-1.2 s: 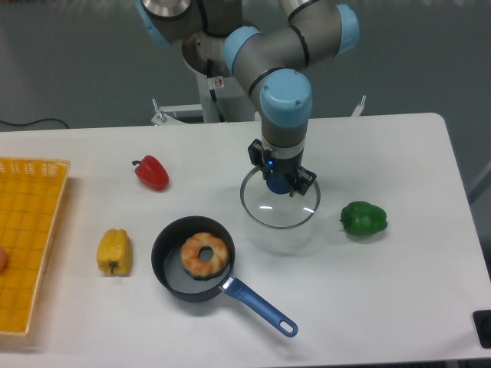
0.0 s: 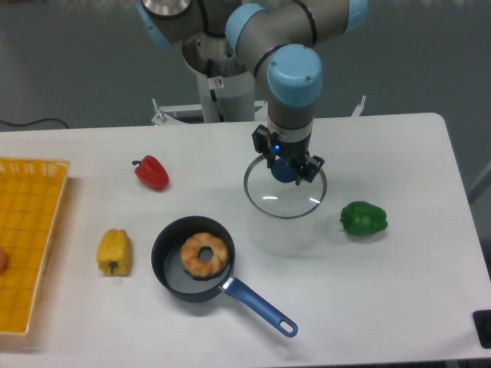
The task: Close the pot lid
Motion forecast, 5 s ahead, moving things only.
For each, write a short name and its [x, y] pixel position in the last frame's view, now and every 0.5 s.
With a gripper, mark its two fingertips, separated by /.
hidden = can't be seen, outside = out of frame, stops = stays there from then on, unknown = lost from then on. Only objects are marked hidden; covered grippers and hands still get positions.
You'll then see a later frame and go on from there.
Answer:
glass pot lid with blue knob: [285, 185] [267, 196] [249, 206] [231, 217] [212, 226] [199, 241] [192, 250] stops
gripper: [297, 180]/[274, 166] [293, 180]/[269, 167] [270, 194]/[245, 183] [240, 211]/[216, 200] [223, 220]/[198, 210] [207, 238]/[182, 230] [200, 245]/[175, 237] [200, 245]/[175, 237] [200, 248]/[175, 239] [200, 247]/[175, 238] [207, 248]/[168, 235]

